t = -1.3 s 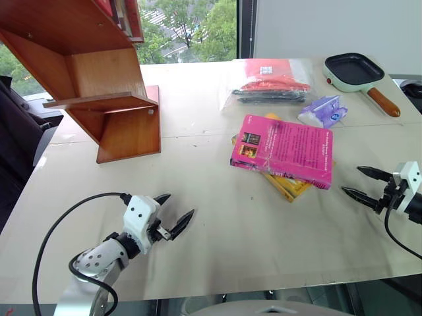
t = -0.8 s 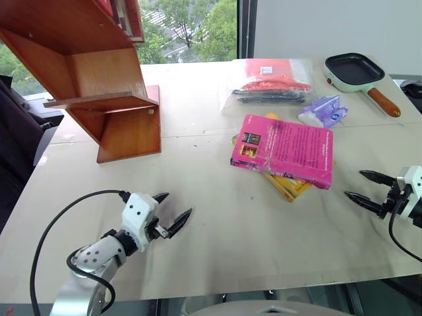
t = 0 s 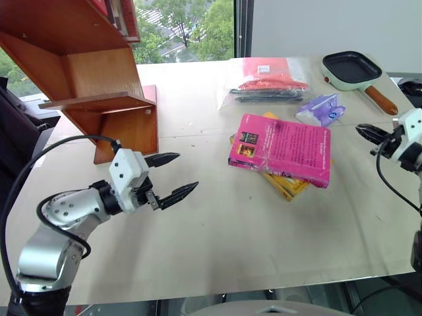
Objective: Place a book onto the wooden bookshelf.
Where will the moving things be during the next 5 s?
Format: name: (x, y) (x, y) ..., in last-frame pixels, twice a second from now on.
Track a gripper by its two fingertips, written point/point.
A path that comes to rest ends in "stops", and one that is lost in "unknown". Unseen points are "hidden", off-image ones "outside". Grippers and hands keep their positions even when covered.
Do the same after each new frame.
pink book: (282, 149) (277, 151) (273, 152) (270, 153) (267, 156) (265, 157) (267, 157) (272, 157) (277, 159) (252, 139) (238, 95)
left gripper: (180, 155)/(198, 182) (184, 155)/(202, 183) (184, 156)/(202, 184) (185, 159)/(204, 186) (187, 158)/(205, 186) (187, 160)/(205, 187) (207, 177)/(226, 193) (241, 178)/(247, 179) (255, 168)/(260, 159) (233, 152)/(237, 146) (214, 111)/(220, 112)
right gripper: (357, 125)/(355, 128) (342, 126)/(340, 129) (328, 133)/(326, 136) (317, 139)/(315, 143) (313, 146)/(312, 149) (309, 149)/(309, 153) (333, 149)/(328, 159) (351, 176)/(342, 202) (367, 190)/(351, 219) (362, 179)/(348, 208) (342, 158)/(332, 187)

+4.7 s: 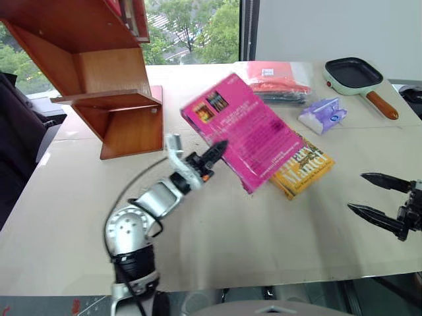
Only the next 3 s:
pink book: (242, 132) (235, 70) (185, 34) (132, 53) (92, 78) (76, 85) (77, 87)
left gripper: (224, 145)/(228, 141) (208, 88)/(215, 92) (136, 41)/(119, 38) (92, 55)/(76, 53) (68, 79)/(54, 72) (51, 83)/(36, 73) (60, 101)/(49, 71)
right gripper: (360, 174)/(347, 204) (330, 147)/(322, 176) (323, 103)/(320, 128) (309, 84)/(316, 103) (302, 86)/(309, 106) (294, 87)/(298, 109) (292, 86)/(294, 109)

